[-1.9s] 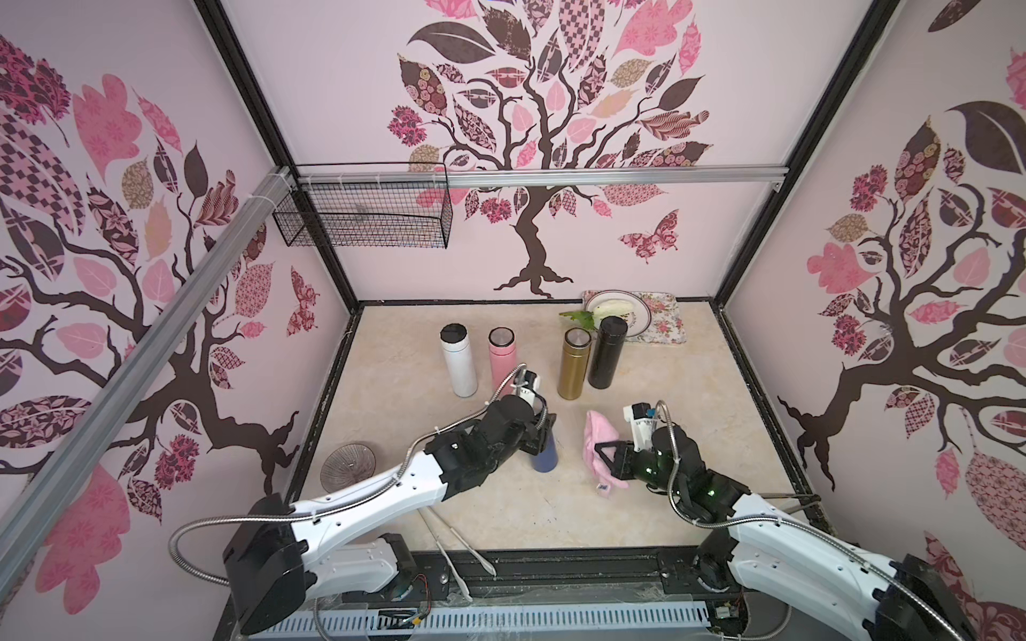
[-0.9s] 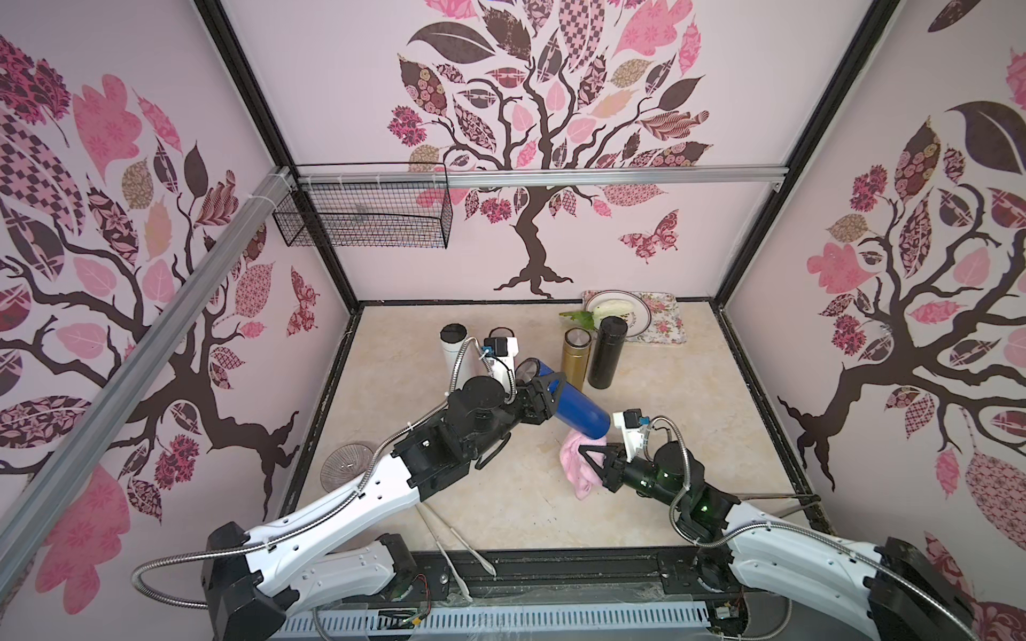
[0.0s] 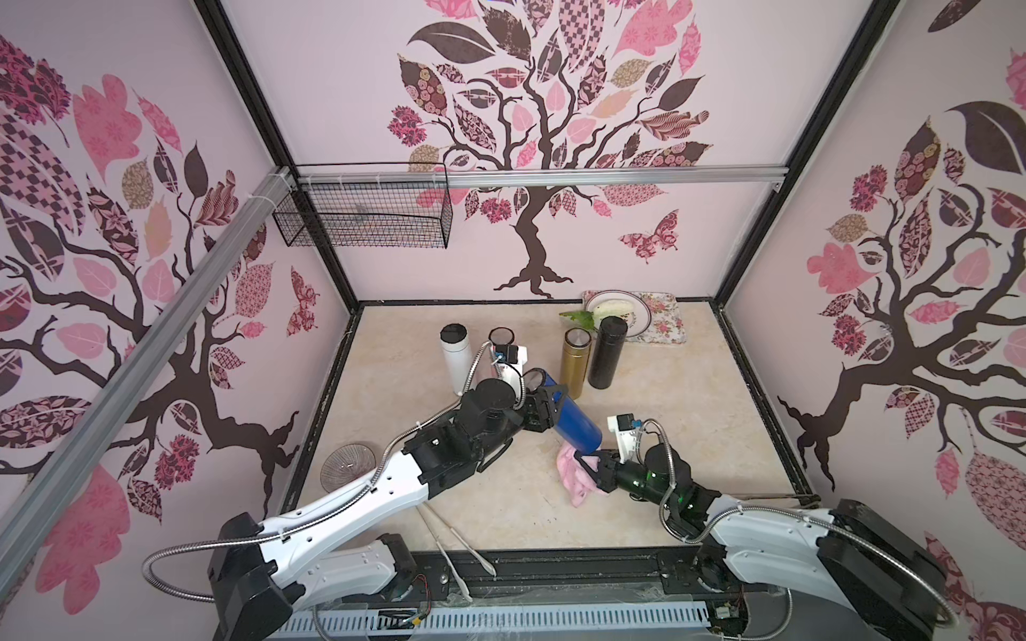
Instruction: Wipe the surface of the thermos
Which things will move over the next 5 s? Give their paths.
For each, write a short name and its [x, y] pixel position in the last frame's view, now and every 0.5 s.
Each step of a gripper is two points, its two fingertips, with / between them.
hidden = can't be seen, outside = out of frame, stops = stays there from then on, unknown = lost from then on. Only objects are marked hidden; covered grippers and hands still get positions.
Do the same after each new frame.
blue thermos: [564, 410] [561, 407] [556, 412] [562, 405] [555, 417] [550, 427] [554, 429] [559, 424] [564, 410] [567, 408] [569, 421]
pink cloth: [577, 473] [588, 460] [577, 468] [590, 455] [607, 428] [578, 435] [584, 450] [591, 457] [581, 466] [589, 458] [624, 426]
left gripper: [561, 391]/[548, 383] [558, 386]/[545, 380] [555, 393]/[542, 385] [557, 386]/[544, 378] [558, 397]/[544, 389] [560, 406]/[542, 398] [563, 406]/[544, 398] [567, 401]/[549, 393] [568, 389]/[552, 382] [572, 387]/[554, 380] [579, 402]/[555, 394]
right gripper: [574, 454]/[577, 458] [583, 449]/[587, 454] [574, 454]/[577, 458] [586, 444]/[589, 449] [604, 422]/[604, 428] [575, 431]/[576, 436] [581, 444]/[583, 451] [588, 449]/[590, 455] [579, 453]/[581, 458] [587, 446]/[588, 451] [620, 423]/[620, 429]

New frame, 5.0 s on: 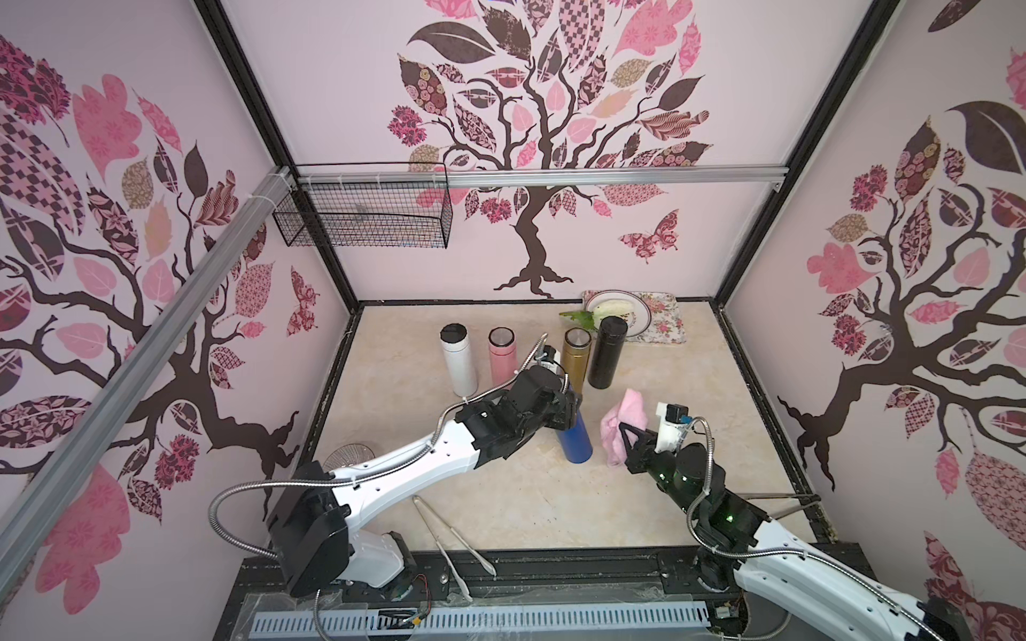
blue thermos: [569, 421] [585, 404] stops
pink thermos: [503, 362] [503, 362] [503, 362] [503, 362] [503, 362] [503, 362] [503, 362] [503, 362] [508, 361] [531, 407] [526, 422]
pink cloth: [624, 426] [638, 428] [640, 436] [633, 436] [630, 437] [625, 439] [625, 439] [622, 439] [619, 441] [565, 462] [545, 448]
left gripper: [579, 402]/[555, 394] [601, 388]/[574, 380] [609, 393]/[582, 378] [608, 391]/[581, 378] [593, 367]/[565, 355] [534, 335]/[507, 328] [522, 344]/[493, 334] [520, 347]/[491, 339] [523, 345]/[495, 337] [541, 390]/[517, 382] [540, 405]/[514, 397]
right gripper: [620, 423]/[620, 429] [636, 423]/[635, 429] [636, 429]/[635, 436] [631, 429]/[630, 436] [628, 430]/[627, 437] [622, 433]/[622, 439] [621, 432]/[621, 439] [619, 431]/[619, 438] [617, 434]/[617, 441] [559, 453]/[561, 458] [537, 438]/[539, 444]

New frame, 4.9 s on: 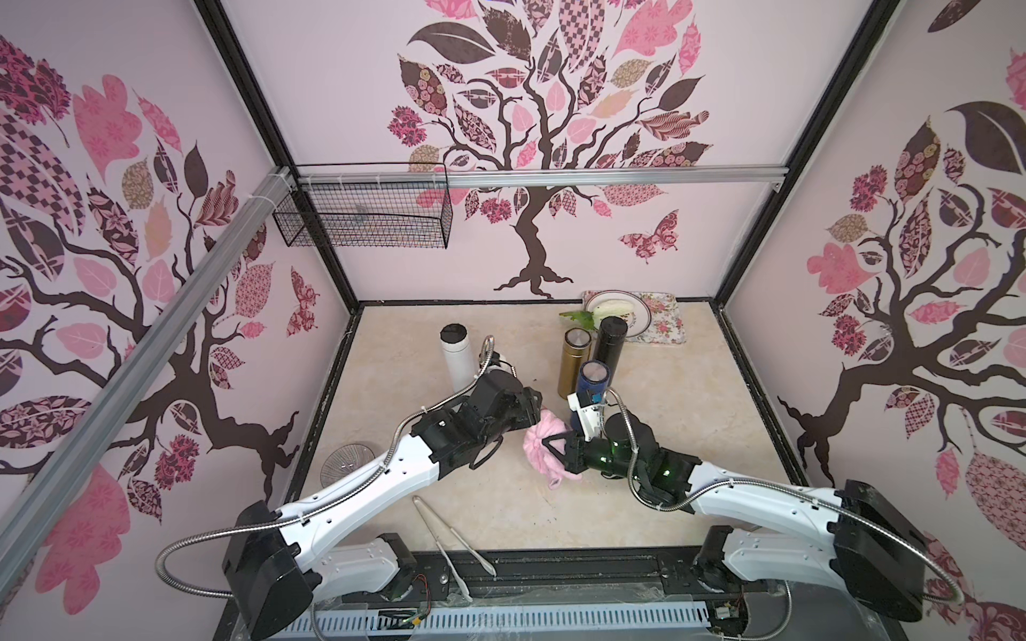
pink thermos: [527, 421] [521, 426] hidden [513, 441] [521, 446] [535, 465] [533, 460] [529, 451] stops
pink cloth: [550, 447] [527, 454] [549, 462] [543, 466] [553, 457] [563, 464] [559, 473] [545, 475] [526, 473] [526, 476] [539, 481]
left gripper: [540, 404]/[515, 396] [537, 410]/[511, 402] [534, 422]/[509, 413] [530, 429]/[503, 419] [535, 440]/[512, 426] [550, 459]/[527, 442] [549, 447]/[523, 434] [544, 436]/[517, 425] stops
right gripper: [542, 439]/[543, 444] [518, 436]/[519, 442] [540, 453]/[543, 458] [532, 458]/[535, 463] [539, 448]/[542, 453] [552, 454]/[555, 459] [549, 462]/[551, 468] [535, 463]/[537, 469] [516, 460]/[518, 465] [517, 463]/[519, 468] [533, 471]/[534, 476]

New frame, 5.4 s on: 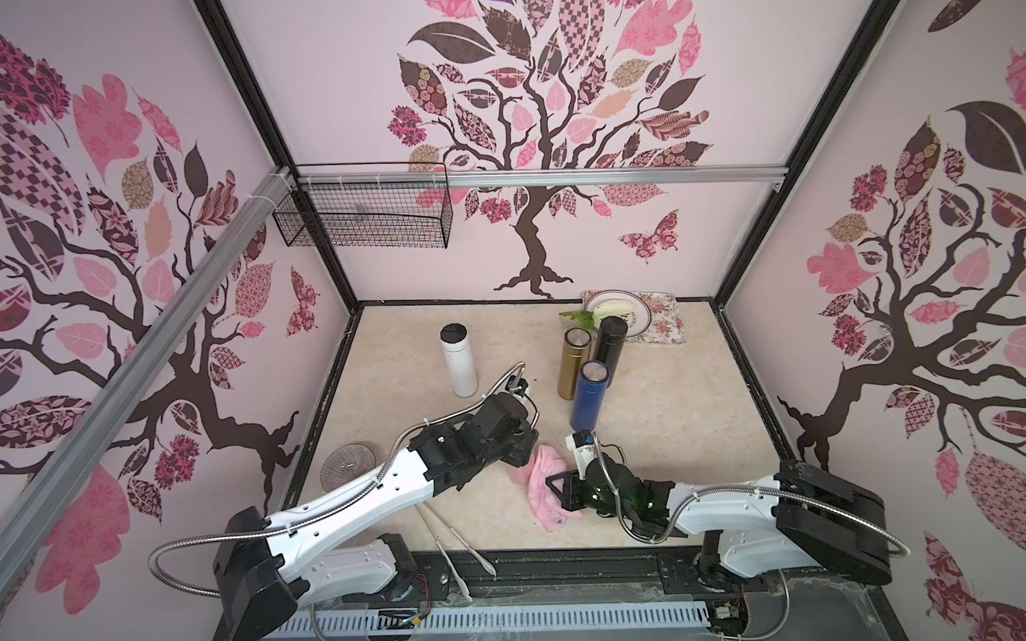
pink thermos: [521, 449] [520, 451] [519, 452] [524, 450] [526, 449] [525, 445] [528, 448] [535, 459] [540, 472] stops
pink cloth: [550, 486] [561, 477] [565, 473] [565, 475] [542, 482] [522, 481] [536, 477] [557, 469] [563, 453] [569, 480] [563, 466]
left gripper: [535, 437]/[510, 426] [538, 443]/[511, 430] [537, 444]/[510, 431] [545, 443]/[517, 430] [546, 440]/[519, 429] [540, 432]/[514, 423] [541, 436]/[517, 425] [548, 452]/[526, 436] [556, 472]/[536, 452] stops
right gripper: [545, 478]/[547, 482] [555, 467]/[557, 473] [559, 463]/[560, 470] [561, 465]/[562, 472] [537, 466]/[539, 472] [515, 464]/[517, 469] [528, 463]/[530, 468] [546, 458]/[548, 463] [549, 446]/[551, 452] [556, 467]/[559, 473] [551, 455]/[555, 460]

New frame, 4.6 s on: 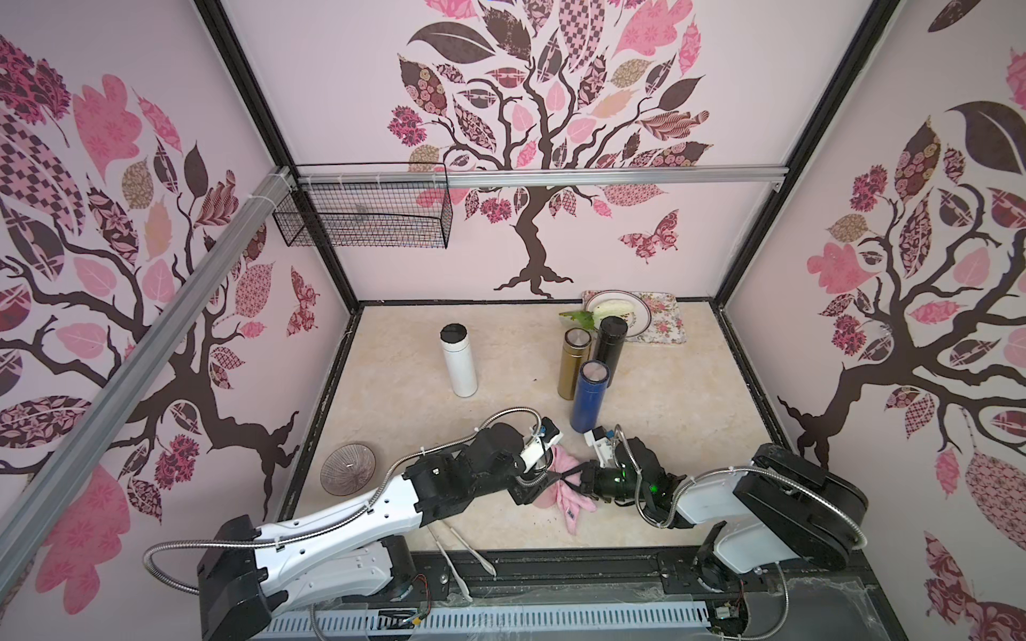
pink thermos: [542, 476] [539, 471] [537, 467] [538, 464] [539, 464] [540, 463] [539, 459] [537, 454] stops
pink cloth: [571, 489] [561, 460] [577, 462] [581, 460] [576, 454] [572, 448] [565, 439] [558, 429] [551, 419] [561, 419] [560, 420]
left gripper: [558, 478]/[539, 457] [551, 470]/[532, 449] [550, 466]/[531, 445] [551, 465]/[531, 444] [552, 465]/[532, 444] [553, 465]/[534, 444] [552, 460]/[532, 439] [550, 453]/[530, 433] stops
right gripper: [558, 474]/[561, 479] [550, 450]/[553, 455] [569, 453]/[571, 457] [574, 451]/[575, 456] [568, 446]/[570, 451] [562, 442]/[564, 446] [556, 433]/[557, 438] [549, 422]/[550, 429] [542, 412]/[543, 420] stops

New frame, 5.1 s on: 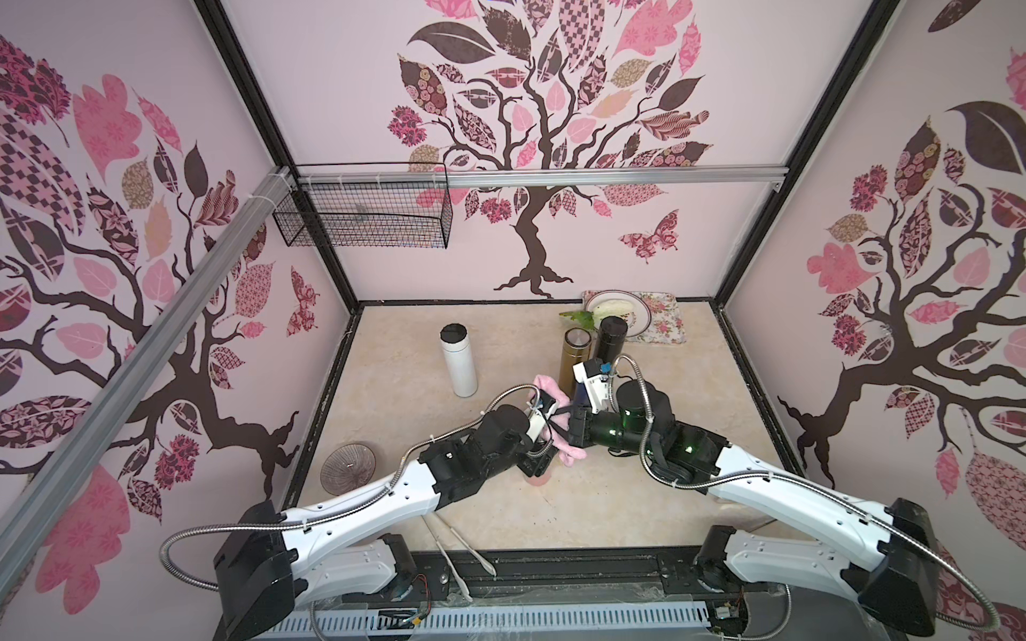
pink thermos: [537, 449] [537, 449] [540, 447] [536, 446] [527, 438] [539, 417] [534, 421] [529, 428] [529, 423] [531, 438] [527, 444]
pink cloth: [559, 420] [563, 417] [590, 409] [599, 439] [584, 483] [572, 480] [585, 460] [571, 473] [571, 473] [574, 458] [570, 454]
left gripper: [553, 449]/[532, 426] [556, 444]/[534, 423] [564, 437]/[537, 418] [553, 426]/[528, 416] [530, 408]/[513, 403] [531, 388]/[517, 387] [527, 391]/[513, 391] [524, 399]/[510, 397] [526, 394]/[511, 393] [534, 408]/[517, 405] [530, 413]/[514, 410]
right gripper: [547, 413]/[548, 420] [551, 409]/[553, 415] [583, 399]/[585, 404] [593, 429]/[595, 435] [576, 471]/[578, 476] [564, 462]/[566, 468] [579, 450]/[580, 455] [564, 463]/[566, 468] [563, 462]/[564, 468] [566, 450]/[568, 455] [562, 447]/[563, 452]

